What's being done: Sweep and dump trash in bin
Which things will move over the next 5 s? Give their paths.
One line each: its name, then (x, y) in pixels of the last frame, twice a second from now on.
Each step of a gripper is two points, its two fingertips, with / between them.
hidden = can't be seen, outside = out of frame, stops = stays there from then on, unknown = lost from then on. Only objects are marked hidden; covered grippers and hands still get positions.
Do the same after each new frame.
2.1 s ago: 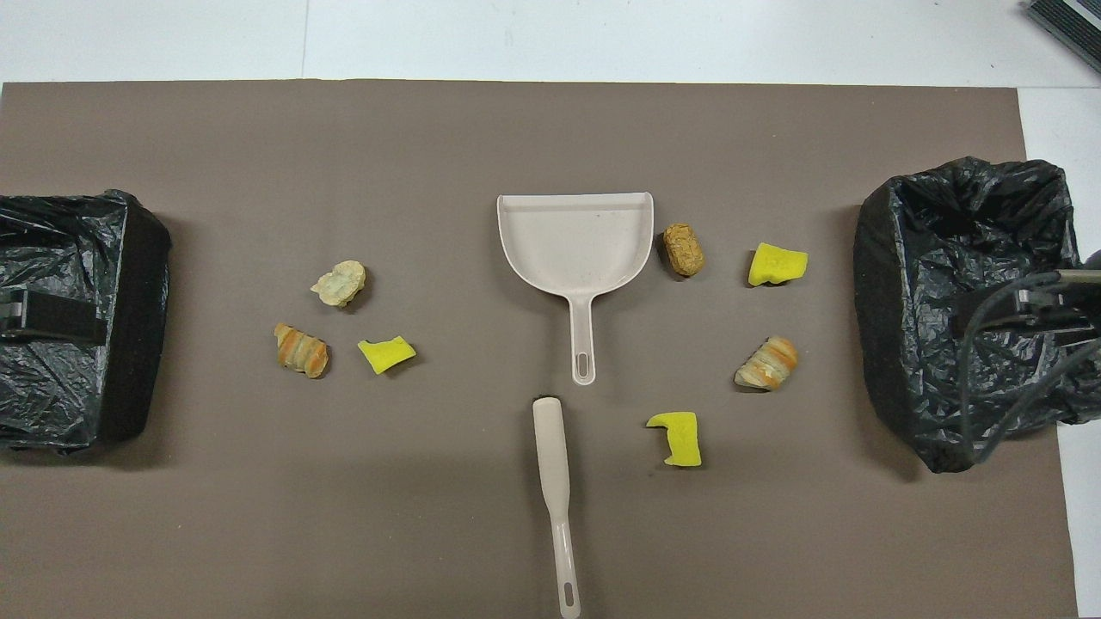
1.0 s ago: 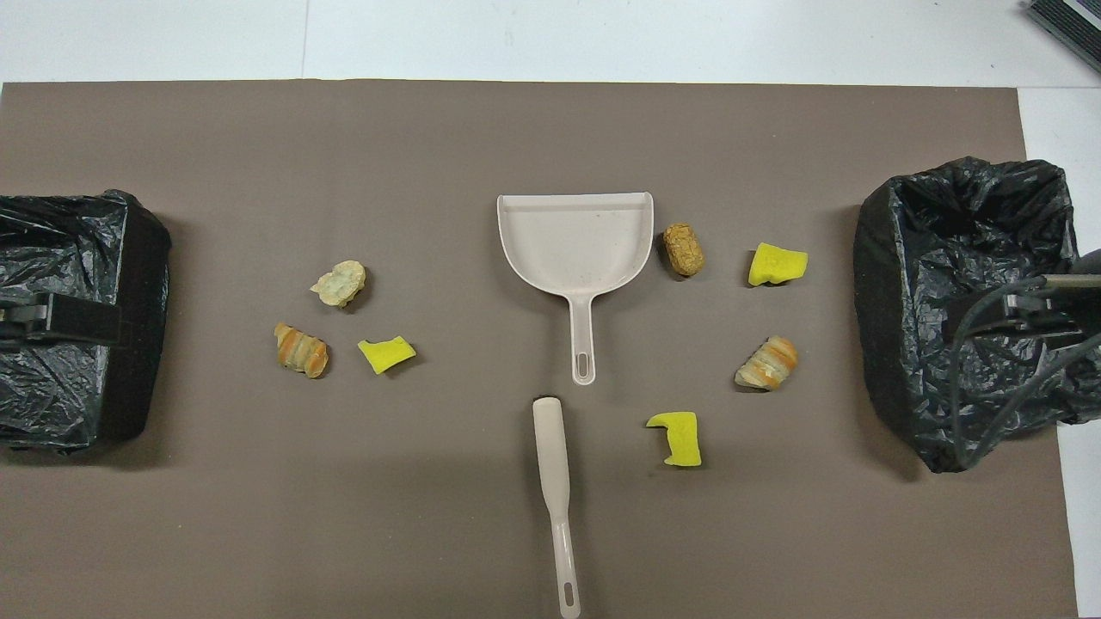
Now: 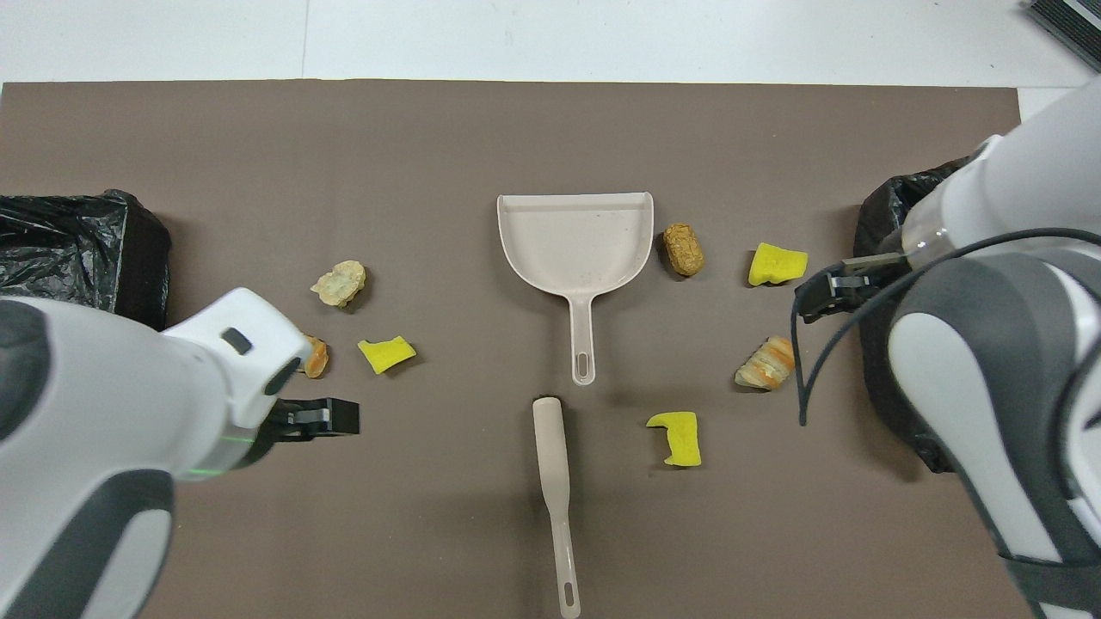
beige dustpan: (576, 261) (576, 261) (576, 261) (576, 261) (578, 259) (581, 255) (594, 240) (618, 220) (598, 246) (566, 296) (556, 331)
beige hand brush: (556, 500) (556, 500) (556, 500) (556, 500) (556, 500) (546, 492) (499, 459) (411, 416) (340, 389) (267, 371) (268, 363)
robot's left gripper: (410, 447)/(326, 456) (557, 521)/(483, 530) (597, 545)/(530, 551) (591, 543)/(534, 549) (583, 548)/(540, 552) (571, 540)/(552, 542) (522, 508)/(503, 511) (406, 453)/(386, 454) (284, 413)/(264, 415) (271, 402)/(252, 405) (276, 399)/(258, 402)
robot's right gripper: (830, 304)/(753, 310) (700, 311)/(630, 315) (618, 318)/(554, 320) (600, 333)/(567, 334) (593, 333)/(572, 333) (593, 333)/(572, 333) (609, 319)/(587, 319) (663, 309)/(642, 316) (666, 325)/(652, 343) (659, 332)/(652, 353) (639, 354)/(636, 376)

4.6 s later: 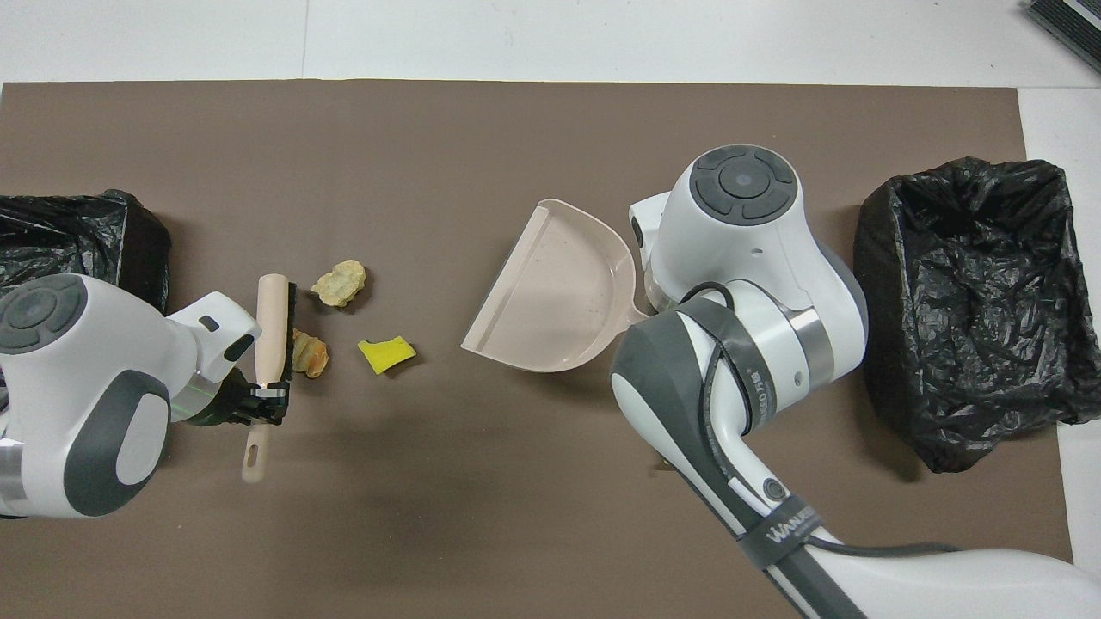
beige dustpan: (566, 296) (554, 336) (545, 362) (540, 365) stops
beige hand brush: (267, 371) (268, 362) (289, 367) (321, 376) (305, 354) (295, 362) (348, 388) (424, 418) (446, 425) (349, 342) (333, 304)
pale bread piece: (339, 282) (339, 282) (345, 283) (353, 284) (351, 284) (351, 284) (371, 285) (392, 287) stops
orange-striped pastry piece: (301, 349) (303, 350) (317, 356) (348, 360) (366, 352) (366, 352) (402, 361) (486, 372) (532, 374) stops
yellow sponge wedge: (387, 354) (387, 354) (387, 354) (395, 351) (409, 344) (409, 344) (432, 339) (491, 334) (526, 320) stops
robot's left gripper: (271, 400)/(252, 403) (278, 400)/(260, 402) (316, 425)/(299, 425) (336, 426)/(318, 426) (302, 402)/(283, 403) (289, 401)/(271, 401) (348, 430)/(331, 431) (456, 475)/(439, 474) (430, 458)/(411, 457) (332, 369)/(313, 367) (350, 367)/(333, 364)
robot's right gripper: (656, 335)/(649, 356) (638, 356)/(636, 377) (629, 357)/(628, 378) (627, 354)/(626, 376) stops

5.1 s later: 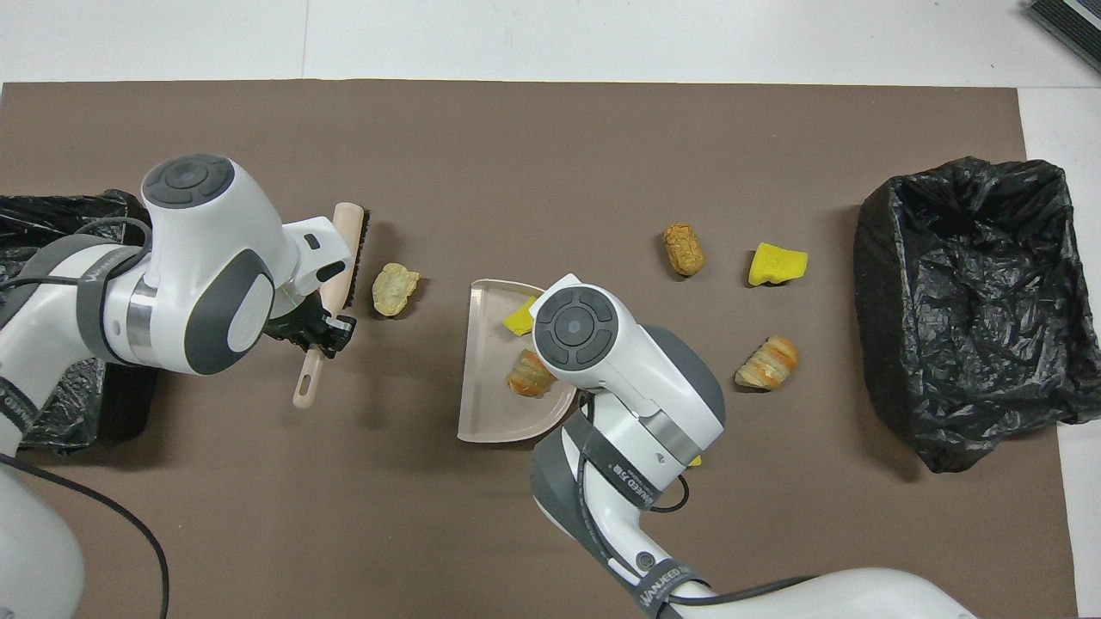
beige dustpan: (535, 365) (535, 365) (535, 362) (548, 343) (620, 303) (771, 267) (894, 273) (1055, 285) (1096, 283) (1091, 310) (1057, 300)
beige hand brush: (332, 299) (386, 349) (426, 389) (420, 397) (446, 426) (521, 480) (517, 492) (518, 484) stops
pale bread piece: (396, 289) (438, 326) (484, 358) (535, 357) (611, 322) (767, 290) (890, 297) (1036, 307) (999, 316) (995, 315) hidden
orange-striped pastry piece: (532, 373) (532, 373) (536, 370) (563, 352) (642, 313) (796, 275) (916, 281) (1079, 286) (1085, 290) (1031, 348) (1005, 365)
yellow sponge wedge: (525, 318) (525, 318) (526, 315) (543, 294) (619, 254) (764, 214) (880, 220) (1037, 230) (1074, 230) (1019, 265) hidden
robot's left gripper: (360, 377)/(344, 373) (429, 440)/(412, 435) (475, 462)/(456, 459) (426, 447)/(406, 449) (496, 492)/(476, 495) (537, 527)/(518, 530) (536, 537)/(517, 540) (536, 529)/(518, 532) (537, 522)/(517, 525) (518, 452)/(456, 468) (407, 389)/(343, 408)
robot's right gripper: (620, 356)/(618, 377) (620, 357)/(618, 377) (620, 356)/(618, 377) (640, 334)/(637, 355) (739, 286)/(738, 310) (882, 243)/(885, 268) (1045, 251)/(1050, 275) outside outside outside outside

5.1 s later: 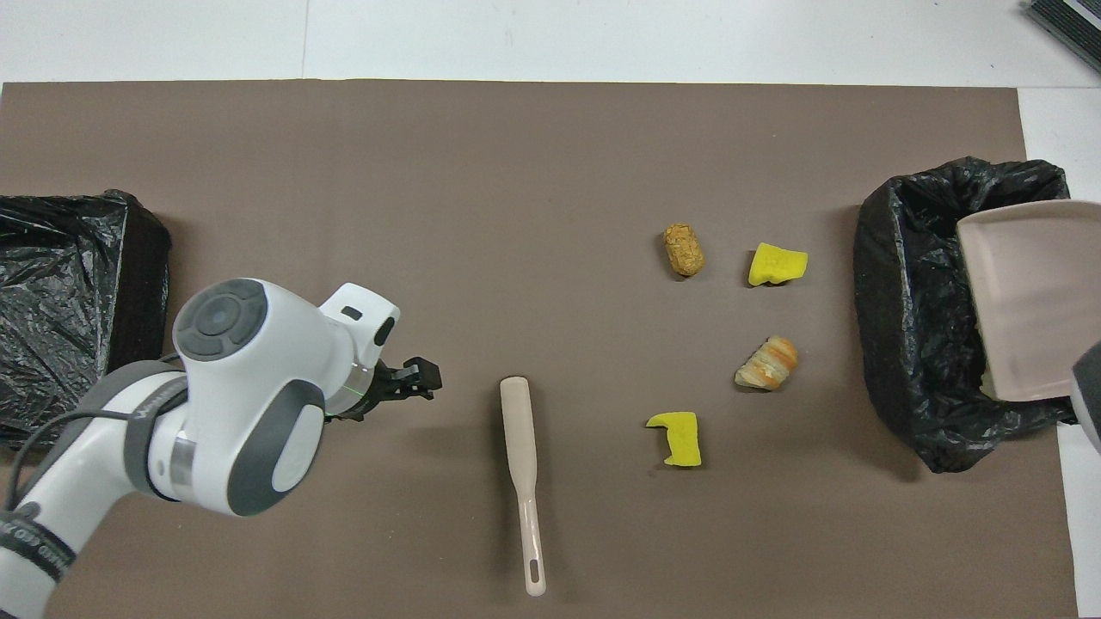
beige dustpan: (1051, 297) (914, 292) (785, 268) (689, 242) (611, 260) (542, 275) stops
beige hand brush: (523, 480) (523, 480) (523, 480) (523, 480) (523, 480) (523, 480) (523, 480) (523, 480) (523, 480) (523, 480) (555, 495)
robot's left gripper: (383, 388)/(318, 407) (251, 372)/(179, 384) (165, 335)/(74, 347) (108, 334)/(2, 346) (93, 339)/outside (97, 338)/outside (102, 338)/outside (106, 339)/(3, 345) (103, 339)/outside stops
robot's right gripper: outside (961, 275)/(959, 300) (829, 291)/(817, 312) (735, 326)/(715, 336) (618, 352)/(596, 352) (547, 353)/(526, 351) (565, 343)/(502, 338) (545, 441)/(478, 446) (560, 527)/(503, 531) (535, 530)/(517, 530) (560, 556)/(541, 553)

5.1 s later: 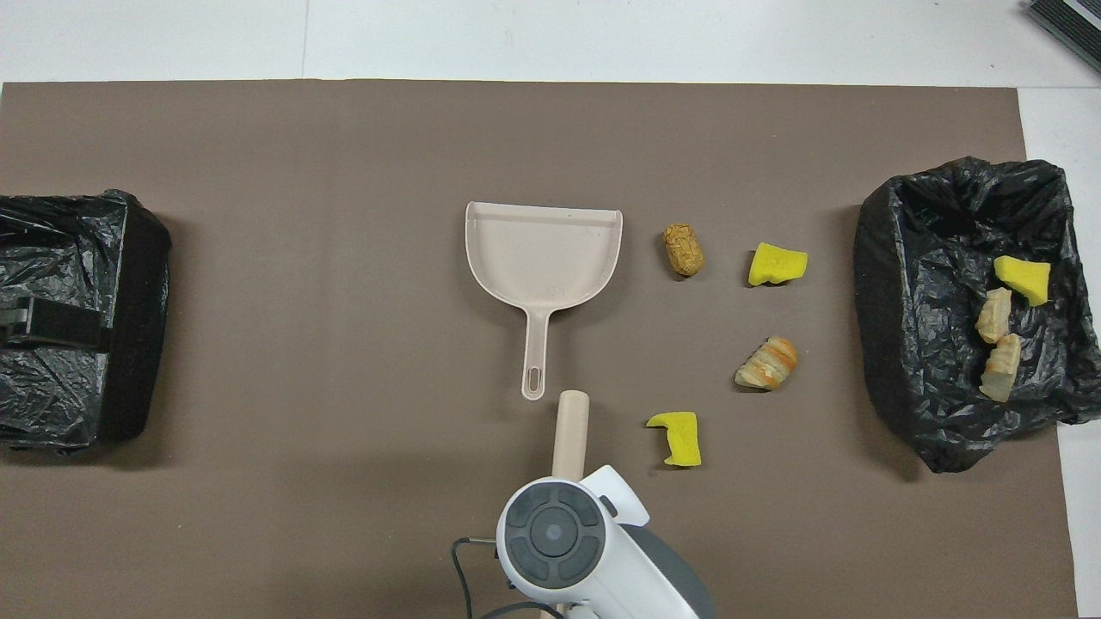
beige hand brush: (563, 499) (603, 502) (798, 366) (820, 346) (811, 323) (786, 327) (776, 336) (781, 320) (783, 303) (778, 293) (789, 301)
brown bread nugget: (683, 249) (683, 249) (683, 249) (683, 249) (683, 249) (683, 249) (682, 251) (680, 251) (690, 260) (706, 273) (721, 294)
yellow sponge chunk: (776, 265) (776, 265) (776, 265) (775, 265) (754, 272) (724, 290) (698, 316) (690, 325) stops
robot's left gripper: (99, 340)/outside (99, 341)/outside (86, 341)/outside (82, 341)/outside (80, 342)/outside (75, 342)/outside (76, 343)/outside (198, 328)/(96, 330) (427, 290)/(347, 294) (537, 319)/(472, 325) (554, 342)/(489, 342)
robot's right gripper: (576, 561)/(555, 558) (697, 504)/(676, 499) (811, 405)/(790, 402) (837, 364)/(817, 363) (825, 362)/(806, 364) (805, 367)/(788, 374) (815, 367)/(802, 379) (825, 310)/(812, 324) (769, 249)/(760, 264) (799, 255)/(797, 272) (849, 308)/(846, 326)

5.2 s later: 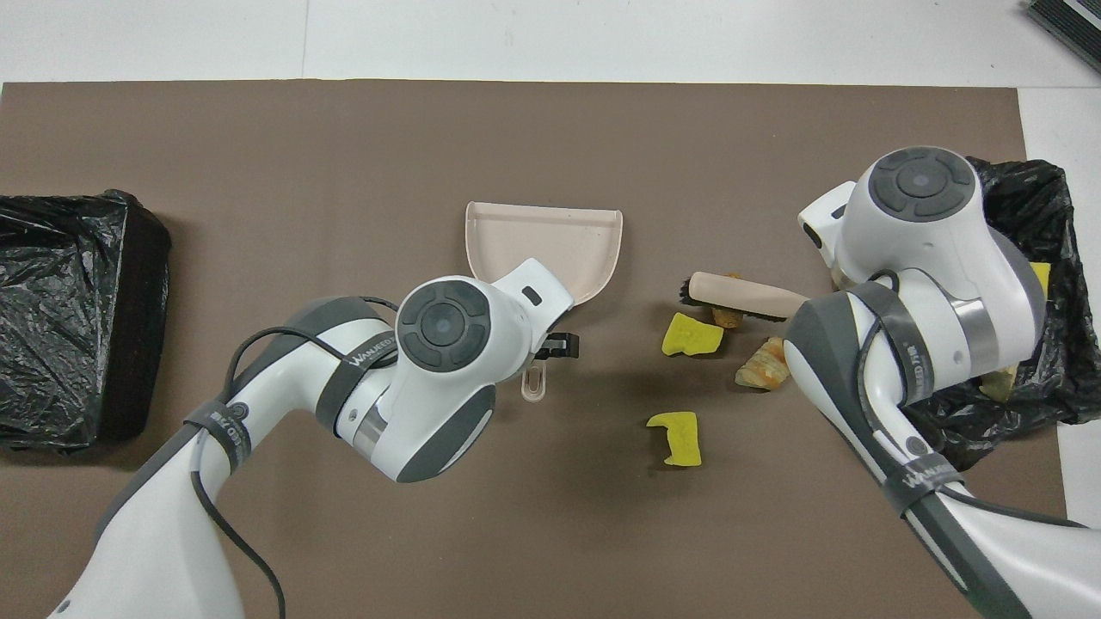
beige dustpan: (542, 273) (542, 273) (535, 273) (508, 266) (506, 294) (523, 344) (527, 376) stops
beige hand brush: (796, 308) (800, 291) (789, 270) (779, 304) (790, 308) (809, 320) (806, 401) (768, 407) (642, 411) (598, 418) (670, 463)
brown bread nugget: (726, 303) (726, 303) (726, 303) (722, 335) (719, 354) (719, 354) (719, 354) (693, 353) (589, 348) (533, 344) (524, 347)
yellow sponge chunk: (692, 335) (692, 335) (692, 335) (682, 346) (676, 352) (676, 352) (676, 352) (654, 346) (566, 321) (516, 316) (515, 316)
orange-striped pastry piece: (767, 363) (767, 363) (767, 363) (764, 366) (763, 368) (764, 368) (764, 368) (732, 370) (607, 377) (546, 381) (532, 384)
robot's left gripper: (558, 350)/(494, 347) (553, 341)/(510, 338) (530, 340)/(509, 337) (455, 329)/(435, 316) (441, 378)/(429, 358) (444, 402)/(436, 381) (448, 414)/(441, 392) stops
robot's right gripper: (854, 301)/(851, 319) (835, 260)/(830, 278) (837, 295)/(833, 311) (827, 338)/(820, 354) (859, 325)/(843, 337) (840, 395)/(819, 397) (814, 452)/(796, 450) (746, 462)/(728, 461) (634, 460)/(617, 462) (597, 472)/(578, 474) (686, 503)/(666, 501)

